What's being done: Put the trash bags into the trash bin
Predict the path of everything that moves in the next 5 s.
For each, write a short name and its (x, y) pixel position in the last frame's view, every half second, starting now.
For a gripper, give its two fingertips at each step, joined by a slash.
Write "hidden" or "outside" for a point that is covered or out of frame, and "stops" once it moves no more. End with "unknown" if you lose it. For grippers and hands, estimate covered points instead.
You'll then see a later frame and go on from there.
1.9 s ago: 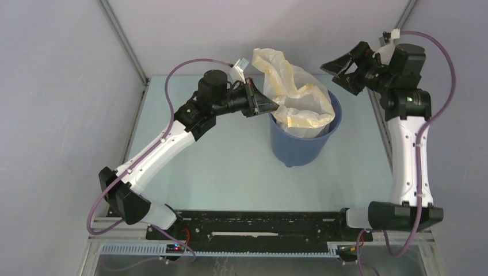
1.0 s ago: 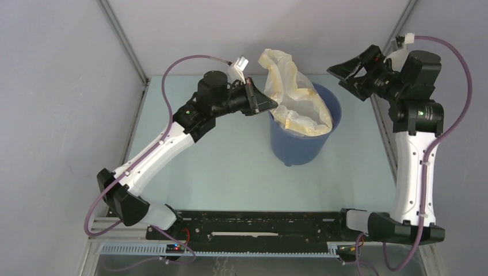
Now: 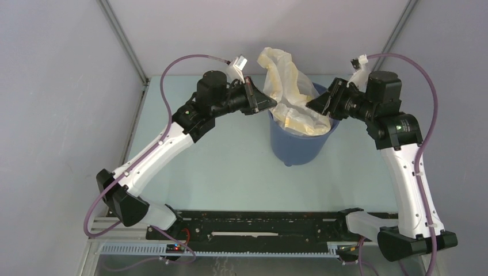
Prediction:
translucent trash bag with yellow rim: (295, 98) (299, 95) (299, 95) (300, 94) (300, 100) (300, 107) (301, 104) (301, 102) stops
robot's left gripper: (276, 102)/(276, 102) (269, 101)/(277, 97) (268, 104)/(278, 97) (267, 109)/(267, 108) (265, 121)/(266, 120) (261, 125)/(263, 123) (251, 124)/(263, 119) (238, 108)/(252, 105) (256, 94)/(262, 91) (261, 84)/(261, 84) (250, 66)/(258, 64)
robot's right gripper: (309, 103)/(316, 105) (327, 104)/(327, 104) (327, 105)/(327, 105) (342, 112)/(342, 112) (346, 129)/(346, 129) (344, 140)/(345, 141) (345, 121)/(362, 129) (334, 81)/(347, 87) (327, 78)/(331, 82) (334, 82)/(334, 82) (334, 84)/(334, 84)

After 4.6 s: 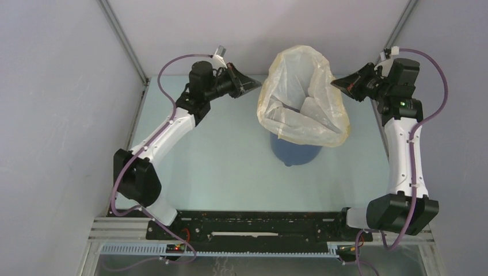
translucent trash bag with yellow rim: (303, 100) (303, 99) (303, 99) (303, 103) (303, 108) (301, 114) (300, 114) (300, 115) (301, 115) (302, 117) (304, 119)
robot's left gripper: (260, 83)/(260, 83) (252, 61)/(260, 59) (280, 69)/(284, 67) (270, 69)/(270, 69) (272, 87)/(272, 87) (260, 103)/(264, 97) (242, 102)/(249, 87) (262, 119)/(265, 111) (263, 121)/(263, 121) (266, 136)/(266, 136) (268, 143)/(268, 143)
robot's right gripper: (334, 82)/(334, 82) (334, 83)/(334, 83) (333, 82)/(333, 82) (339, 80)/(339, 80) (338, 93)/(338, 93) (336, 115)/(336, 115) (343, 112)/(355, 121) (325, 141)/(337, 151) (325, 140)/(338, 149) (327, 149)/(330, 152) (329, 147)/(337, 153)

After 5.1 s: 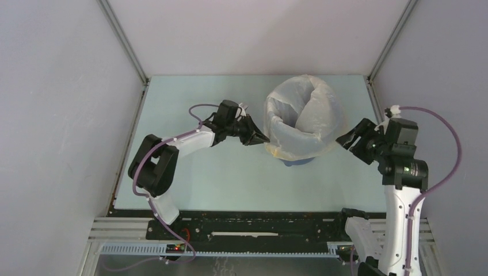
translucent trash bag with yellow rim: (304, 119) (304, 120) (300, 120) (296, 118) (295, 118) (295, 119) (295, 119) (297, 117) stops
blue trash bin: (302, 124) (302, 124) (300, 122) (296, 119) (296, 119) (296, 119) (296, 119) (297, 117) stops
robot's right gripper: (338, 139)/(350, 148) (350, 115)/(358, 127) (329, 126)/(331, 132) (334, 126)/(340, 135) (300, 90)/(318, 91) (284, 113)/(294, 112) (283, 96)/(296, 96) (275, 98)/(288, 97) (296, 115)/(304, 116) (283, 109)/(293, 111) (272, 128)/(286, 129)

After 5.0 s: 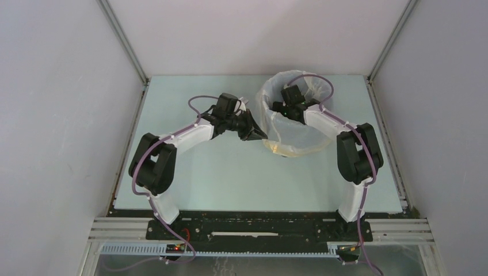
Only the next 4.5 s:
robot's left gripper: (267, 138)/(267, 138) (266, 137)/(266, 137) (266, 138)/(266, 138) (266, 137)/(266, 137) (266, 138)/(266, 138) (267, 131)/(268, 131) (253, 132)/(262, 127) (226, 118)/(244, 114) (154, 86)/(175, 82) unknown
robot's right gripper: (272, 128)/(286, 129) (278, 109)/(294, 111) (289, 114)/(300, 115) (279, 123)/(293, 125) (276, 122)/(290, 124) (273, 131)/(287, 132) (284, 103)/(302, 104) (312, 99)/(336, 101) (342, 107)/(362, 112) unknown

